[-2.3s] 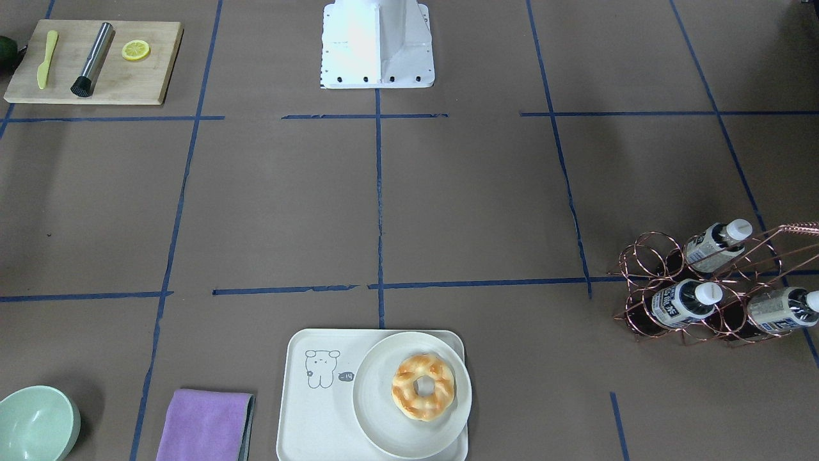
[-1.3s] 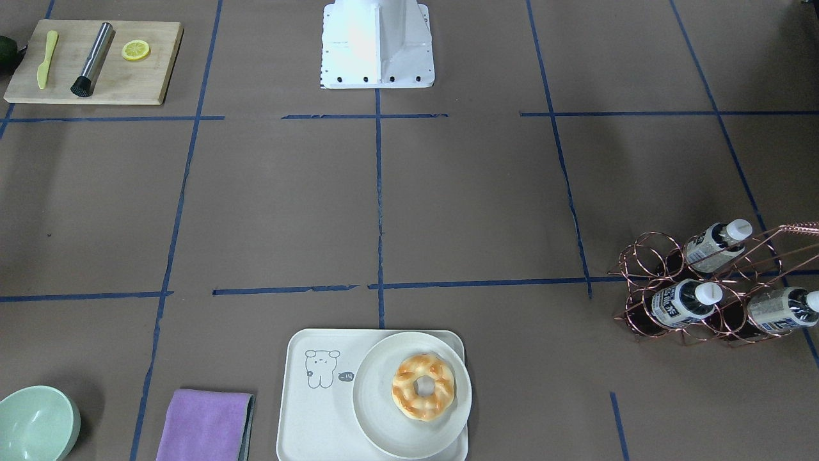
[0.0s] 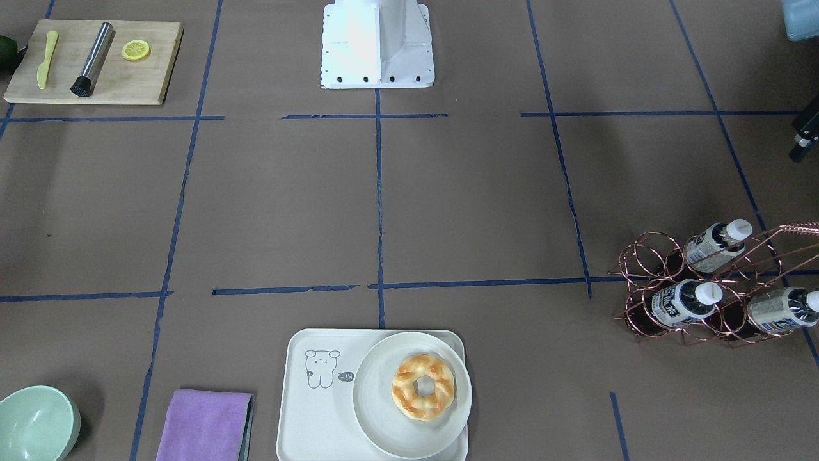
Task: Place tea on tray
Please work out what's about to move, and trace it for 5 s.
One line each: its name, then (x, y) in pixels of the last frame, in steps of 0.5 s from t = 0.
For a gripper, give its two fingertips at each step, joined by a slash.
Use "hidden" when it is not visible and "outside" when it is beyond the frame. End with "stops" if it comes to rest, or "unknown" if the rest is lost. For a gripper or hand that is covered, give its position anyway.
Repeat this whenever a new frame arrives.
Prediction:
dark tea bottle with white cap: (708, 251) (708, 251) (708, 251) (708, 251) (708, 251) (708, 251) (704, 250) (709, 249) (720, 247) (736, 246) (745, 243)
dark tea bottle with white cap: (773, 312) (773, 312) (773, 312) (773, 312) (773, 312) (773, 312) (771, 306) (769, 299) (767, 291) (772, 301) (774, 305)
robot's left gripper: outside/(794, 159) (809, 192)/(754, 184) (788, 212)/(732, 209) (769, 228)/(717, 227) (763, 237)/(722, 236) (759, 239)/(727, 238) (749, 239)/(730, 238) (745, 238)/(726, 236) (774, 241)/(753, 239) (790, 244)/(767, 242) (792, 243)/(770, 241)

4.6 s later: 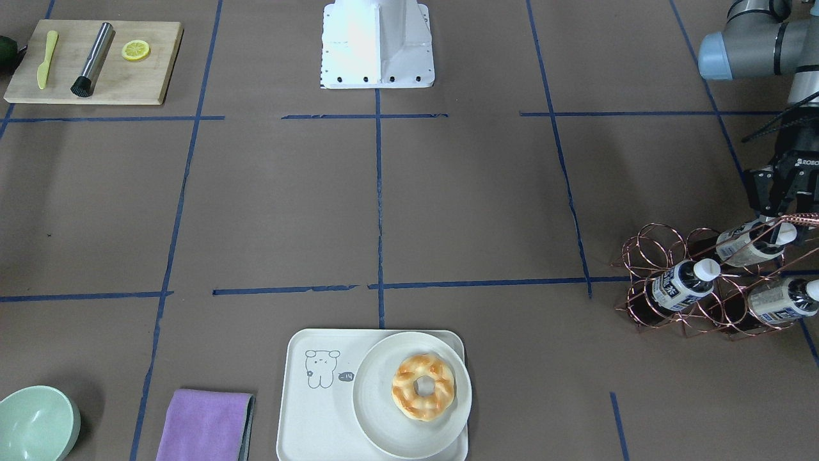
dark tea bottle with white cap: (741, 246) (747, 242) (753, 239) (757, 225) (757, 199) (735, 177) (686, 181) (619, 198) (539, 205) (461, 205) (417, 221)
robot's left gripper: (793, 245)/(770, 243) (793, 242)/(771, 240) (810, 235)/(787, 233) outside/(807, 214) outside/(815, 185) (817, 163)/(799, 157) (768, 166)/(750, 159) (684, 193)/(666, 188) (582, 194)/(562, 193) (488, 179)/(466, 179) (417, 201)/(396, 203)

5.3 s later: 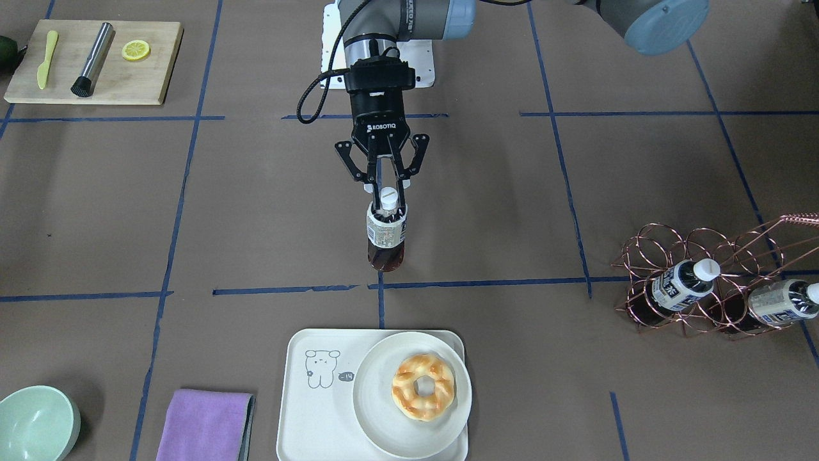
robot's left gripper: (401, 208)/(380, 210) (396, 208)/(376, 211) (396, 205)/(371, 208) (414, 175)/(355, 178) (463, 133)/(402, 126) (521, 151)/(465, 148) (597, 145)/(543, 144) (705, 135)/(648, 132) (730, 130)/(673, 129) (726, 139)/(672, 138) (729, 145)/(676, 145)
robot's right gripper: outside outside outside outside outside outside outside outside (26, 167)/outside (149, 167)/(93, 182) (257, 161)/(196, 169)

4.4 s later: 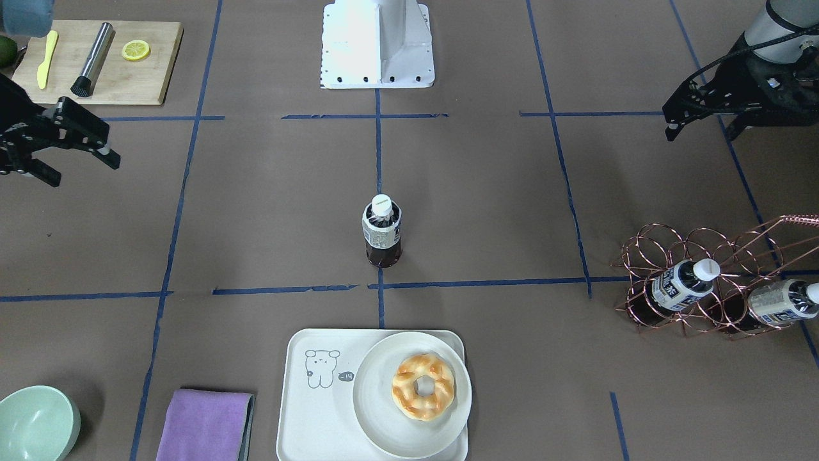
robot's right gripper: (119, 167)/(63, 184) (225, 163)/(165, 173) (336, 171)/(276, 174) (409, 198)/(350, 196) (411, 206)/(363, 203) (405, 210)/(365, 208) (400, 211)/(364, 209) (398, 210)/(368, 208) stops

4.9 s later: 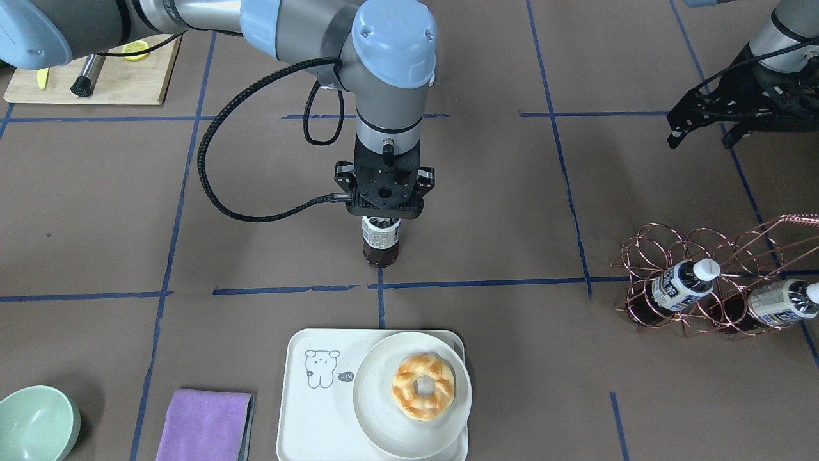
dark tea bottle with white cap: (380, 232) (369, 256) (357, 281) (338, 317) (316, 357) (310, 375) (321, 369) stops
robot's left gripper: (723, 144)/(672, 144) (722, 144)/(671, 143) (722, 144)/(671, 144) (721, 144)/(670, 144) (720, 145)/(668, 144) (719, 146)/(667, 145) (719, 146)/(667, 145) (718, 145)/(666, 144) (717, 144)/(666, 141) (734, 142)/(682, 137) outside/(769, 132)
robot's right gripper: (394, 211)/(374, 210) (395, 214)/(374, 213) (372, 243)/(349, 242) (322, 316)/(298, 315) (302, 361)/(278, 361) (313, 361)/(289, 360) (341, 354)/(295, 352) (352, 340)/(280, 338) (217, 285)/(139, 292) (32, 208)/outside outside

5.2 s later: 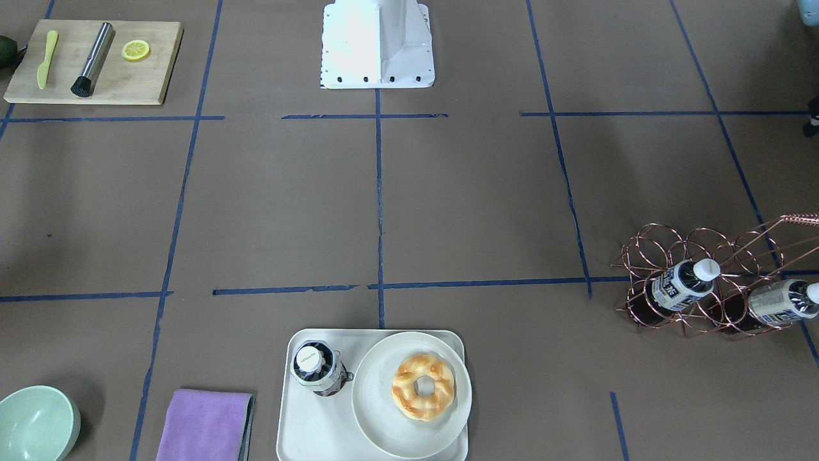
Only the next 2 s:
robot's left gripper: outside/(808, 132) outside outside stops

